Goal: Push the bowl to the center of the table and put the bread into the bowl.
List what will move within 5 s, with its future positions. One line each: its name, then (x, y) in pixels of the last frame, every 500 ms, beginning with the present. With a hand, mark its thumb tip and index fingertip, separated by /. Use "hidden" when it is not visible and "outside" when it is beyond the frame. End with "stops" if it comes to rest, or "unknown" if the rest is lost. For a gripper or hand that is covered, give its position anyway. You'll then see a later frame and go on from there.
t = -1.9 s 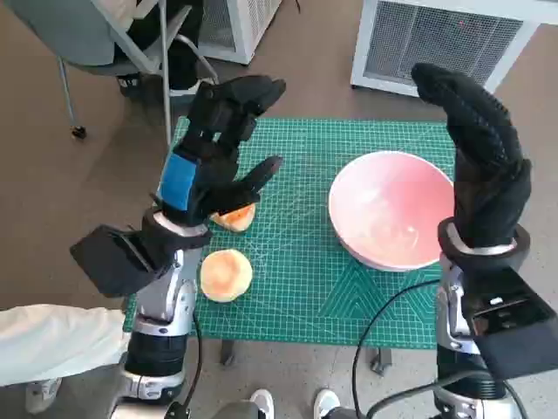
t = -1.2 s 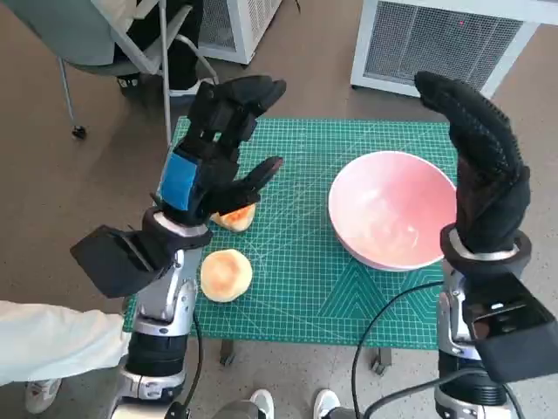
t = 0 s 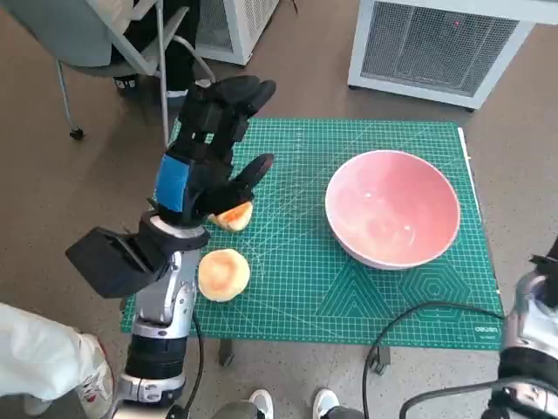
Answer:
pink bowl: (395, 210) (395, 210) (395, 210) (391, 210) (367, 207) (345, 208) (341, 207) stops
hand on the left: (270, 157)/(273, 85) (268, 157)/(271, 85) (262, 159)/(265, 86) (258, 160)/(261, 87) (253, 163)/(255, 91) (246, 163)/(246, 91) (233, 165)/(223, 93) (215, 166)/(228, 100) (206, 187)/(237, 131) (208, 209)/(246, 160) (212, 218)/(248, 177)
hand on the right: outside (556, 188)/(544, 166) (531, 192)/(502, 181) (490, 182)/(460, 178) (458, 169)/(427, 167) (436, 161)/(405, 158) (448, 140)/(414, 137) (491, 122)/(422, 80) (515, 157)/(417, 78) (518, 200)/(407, 101) (516, 204)/(405, 104)

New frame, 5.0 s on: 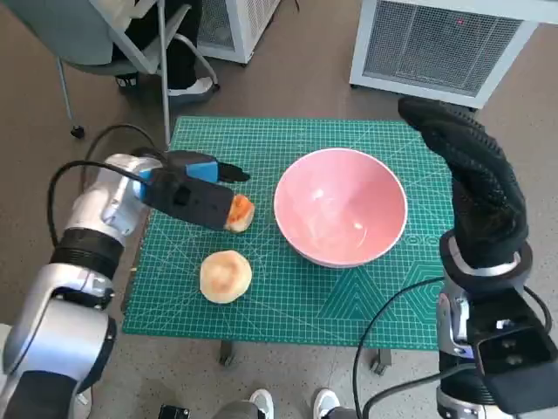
oblong striped bread: (224, 205) hidden (224, 207) (215, 201) (224, 153) (274, 123) (326, 156) (342, 188) (354, 200) (342, 209) (338, 214)
hand on the left: (212, 218)/(248, 177) (218, 225)/(255, 192) (220, 225)/(251, 199) (211, 220)/(242, 192) (219, 175)/(254, 141) (265, 148)/(305, 109) (314, 178)/(358, 145) (327, 205)/(375, 180) (319, 201)/(381, 158) (275, 195)/(342, 136) (201, 225)/(260, 170)
hand on the right: (516, 204)/(405, 104) (514, 208)/(402, 107) (515, 209)/(403, 108) (516, 210)/(404, 109) (517, 211)/(405, 109) (519, 213)/(406, 110) (529, 219)/(412, 109) (541, 227)/(420, 113) (543, 232)/(421, 117) (544, 236)/(420, 119) (541, 240)/(419, 124)

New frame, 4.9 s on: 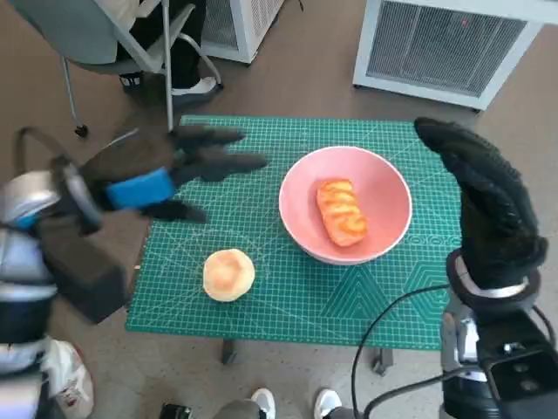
round bread bun: (226, 276) (226, 276) (226, 276) (226, 276) (223, 275) (220, 274) (220, 249) (260, 193) (301, 171) (325, 177) (349, 183)
hand on the left: (205, 217)/(264, 161) (186, 257)/(243, 205) (190, 285)/(245, 237) (207, 293)/(258, 251) (212, 292)/(258, 257) (210, 289)/(250, 262) (209, 263)/(247, 238) (248, 210)/(288, 181) (285, 185)/(328, 147) (304, 184)/(348, 134) (322, 182)/(368, 121)
hand on the right: (542, 241)/(419, 124) (538, 238)/(417, 124) (534, 234)/(414, 123) (536, 234)/(414, 124) (539, 236)/(417, 124) (541, 237)/(419, 125) (541, 235)/(419, 124) (539, 230)/(417, 121) (540, 228)/(419, 120) (544, 229)/(423, 120) (548, 229)/(428, 120)

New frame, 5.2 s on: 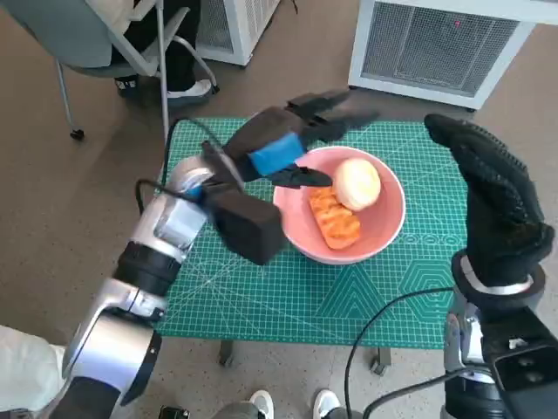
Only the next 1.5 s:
hand on the left: (330, 182)/(376, 116) (307, 176)/(338, 102) (285, 169)/(300, 88) (271, 166)/(277, 79)
hand on the right: (549, 230)/(430, 120) (550, 215)/(434, 105) (550, 201)/(439, 90) (550, 192)/(441, 81)

